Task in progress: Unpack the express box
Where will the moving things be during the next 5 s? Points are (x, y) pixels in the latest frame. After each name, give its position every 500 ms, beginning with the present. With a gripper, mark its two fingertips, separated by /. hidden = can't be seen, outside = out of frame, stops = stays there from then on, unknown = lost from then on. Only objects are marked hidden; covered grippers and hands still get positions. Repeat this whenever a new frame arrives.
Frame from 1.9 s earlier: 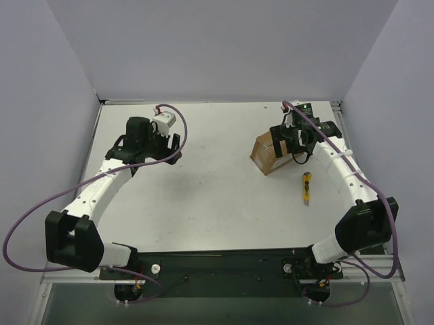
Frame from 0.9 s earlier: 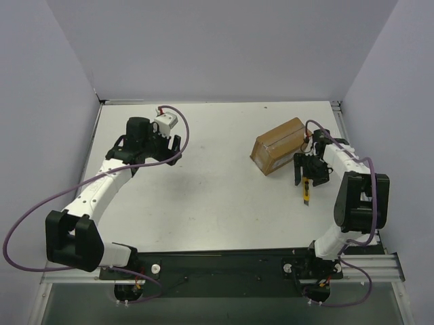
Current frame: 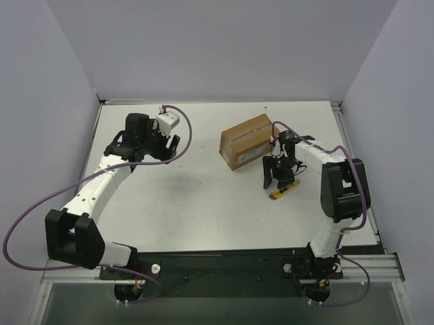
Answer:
yellow utility knife: (284, 190) (283, 190) (284, 191) (280, 193) (278, 194) (278, 194) (277, 193) stops
robot's left gripper: (160, 142)/(176, 153) (164, 143)/(179, 154) (165, 147)/(179, 157) (164, 150)/(179, 160) (165, 150)/(179, 160) (169, 151)/(182, 162) (168, 151)/(182, 163) (167, 155)/(181, 167) stops
robot's right gripper: (266, 187)/(278, 188) (280, 187)/(295, 187) (285, 187)/(297, 185) (273, 199)/(285, 196) (268, 198)/(278, 196) (265, 195)/(273, 191) (273, 203)/(285, 197) (265, 207)/(275, 200) (271, 194)/(279, 188) (277, 194)/(287, 185) (283, 198)/(287, 192)

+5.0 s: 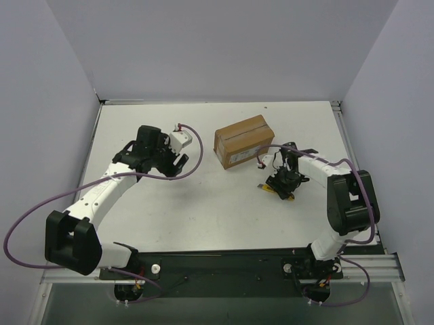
yellow utility knife: (276, 192) (265, 178) (239, 151) (230, 142) (225, 138) (220, 132) (222, 127) (224, 128) (225, 132) (231, 142) (230, 135)
robot's left gripper: (169, 157)/(181, 170) (187, 130)/(198, 144) (217, 123)/(223, 137) (223, 130)/(227, 140) (225, 138)/(225, 138) (209, 138)/(209, 139) (215, 127)/(215, 127) (217, 128)/(217, 129) (215, 119)/(217, 131) (219, 127)/(220, 142) (220, 135)/(220, 142)
robot's right gripper: (282, 198)/(287, 191) (273, 183)/(275, 178) (252, 156)/(253, 149) (237, 141)/(238, 134) (234, 141)/(234, 134) (253, 123)/(269, 102) (235, 136)/(243, 125) (226, 136)/(228, 131) (236, 138)/(237, 135) (240, 145)/(240, 141) (236, 139)/(237, 135)

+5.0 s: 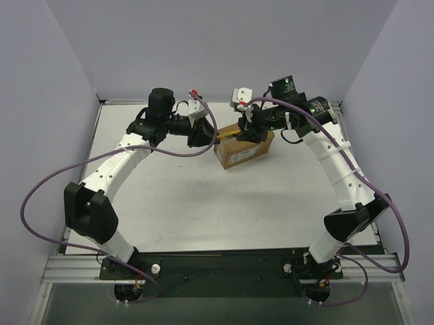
brown cardboard box: (244, 142) (244, 142) (244, 142) (244, 142) (244, 142) (244, 142) (244, 142) (241, 145) (231, 144) (225, 144) (230, 146)
yellow utility knife: (230, 134) (230, 129) (234, 119) (235, 117) (237, 118) hidden hidden hidden hidden (252, 137) (250, 130)
robot's left gripper: (220, 136)/(221, 141) (225, 131)/(225, 131) (228, 129)/(228, 129) (229, 129)/(229, 129) (229, 131)/(229, 131) (218, 107)/(218, 107) (218, 127)/(218, 127) (220, 152)/(220, 152) (222, 174)/(222, 174) (193, 135)/(193, 135) (214, 138)/(214, 138)
robot's right gripper: (236, 139)/(237, 135) (242, 128)/(248, 116) (233, 122)/(237, 113) (231, 124)/(234, 117) (231, 124)/(233, 121) (281, 115)/(286, 113) (287, 136)/(292, 135) (270, 137)/(274, 136) (246, 146)/(250, 144) (251, 141)/(255, 140) (247, 133)/(251, 131)

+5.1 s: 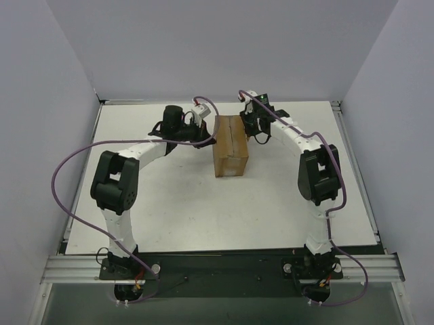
brown cardboard box: (231, 146) (217, 150) (218, 150) (218, 150) (220, 153) (231, 168) (233, 171) stops
yellow utility knife: (249, 129) hidden hidden (245, 128) (254, 120) (256, 120) (252, 122) (241, 125) (233, 129) (226, 137) (223, 138)
robot's left gripper: (216, 142)/(216, 142) (214, 178)/(214, 178) (190, 125)/(193, 130) (197, 116)/(202, 120) (200, 117)/(205, 120) (206, 144)/(210, 146) (196, 140)/(196, 140) (212, 153)/(212, 153) (212, 159)/(212, 159) stops
robot's right gripper: (246, 133)/(250, 131) (232, 148)/(235, 147) (233, 140)/(236, 138) (244, 128)/(248, 126) (249, 120)/(253, 119) (250, 121)/(254, 120) (248, 112)/(252, 110) (235, 127)/(239, 125) (225, 132)/(228, 129) (219, 141)/(222, 138) (217, 141)/(220, 137)

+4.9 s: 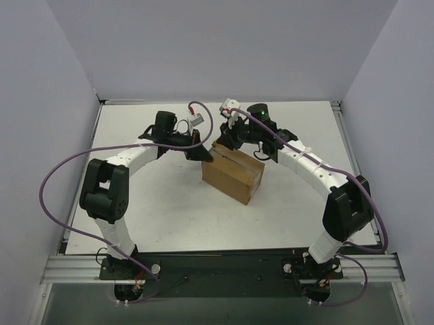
brown cardboard box: (233, 171) (233, 171) (233, 171) (234, 175) (233, 177) (233, 179) stops
robot's left gripper: (213, 159)/(213, 159) (213, 158)/(213, 158) (213, 159)/(213, 159) (213, 159)/(213, 159) (215, 157)/(215, 157) (215, 153)/(215, 153) (219, 143)/(219, 143) (224, 151)/(224, 151) stops
robot's right gripper: (217, 141)/(220, 137) (217, 142)/(220, 138) (216, 144)/(219, 141) (216, 146)/(219, 142) (224, 148)/(227, 145) (224, 145)/(227, 142) (224, 145)/(228, 142) (225, 146)/(230, 144) (228, 156)/(232, 154) (231, 166)/(235, 163) (233, 174)/(238, 172)

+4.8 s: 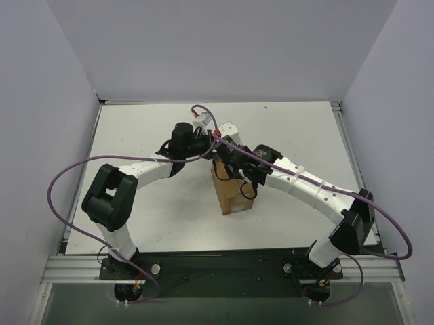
brown cardboard box: (233, 181) (231, 181) (232, 181) (235, 181) (241, 181) (240, 180) (237, 177) (231, 173) stops
yellow utility knife: hidden hidden hidden hidden hidden (285, 170) (274, 170) (264, 159) (263, 130) (248, 124) (240, 121)
robot's left gripper: (226, 151)/(226, 151) (227, 151)/(227, 151) (229, 153)/(229, 153) (226, 150)/(226, 150) (226, 152)/(228, 154) (214, 131)/(222, 138) (217, 147)/(223, 152) (201, 160)/(206, 163) (194, 132)/(200, 145) (231, 122)/(232, 135) (235, 129)/(235, 129)
robot's right gripper: (232, 170)/(237, 168) (233, 175)/(238, 174) (232, 187)/(237, 185) (233, 194)/(239, 191) (284, 168)/(289, 168) (283, 190)/(287, 188) (270, 187)/(274, 185) (260, 161)/(264, 160) (267, 129)/(270, 126) (236, 129)/(238, 125) (233, 127)/(234, 123)

